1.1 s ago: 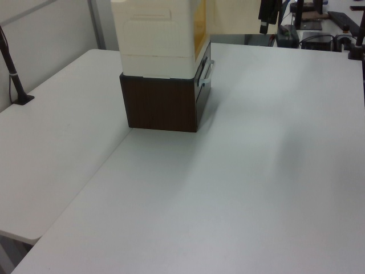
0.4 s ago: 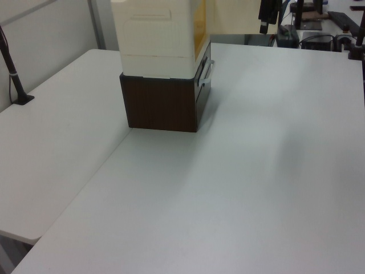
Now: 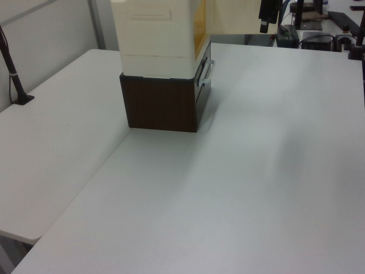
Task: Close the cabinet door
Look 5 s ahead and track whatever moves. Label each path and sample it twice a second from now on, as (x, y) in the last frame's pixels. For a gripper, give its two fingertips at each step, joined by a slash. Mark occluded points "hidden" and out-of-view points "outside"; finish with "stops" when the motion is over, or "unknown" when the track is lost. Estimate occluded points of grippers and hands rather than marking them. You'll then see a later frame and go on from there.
cream cabinet door: (244, 12) (244, 12) (244, 12) (244, 12) (244, 12) (244, 12) (244, 13) (241, 16) (229, 21) (213, 25) (201, 26)
gripper: (272, 24)/(264, 33) (270, 19)/(264, 24) outside outside outside outside (267, 9)/(267, 9) (254, 15)/(254, 15) (240, 24)/(239, 24) (222, 21)/(221, 21) (204, 25)/(204, 25)

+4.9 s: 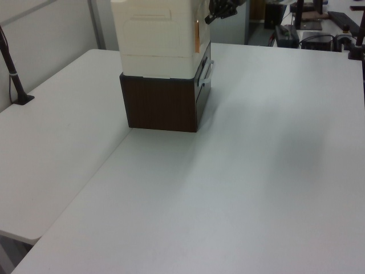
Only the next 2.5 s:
gripper: (205, 23)/(205, 23) (204, 25)/(204, 25) (227, 34)/(227, 34) (265, 31)/(265, 31) (289, 18)/(283, 23) (282, 20)/(276, 28)

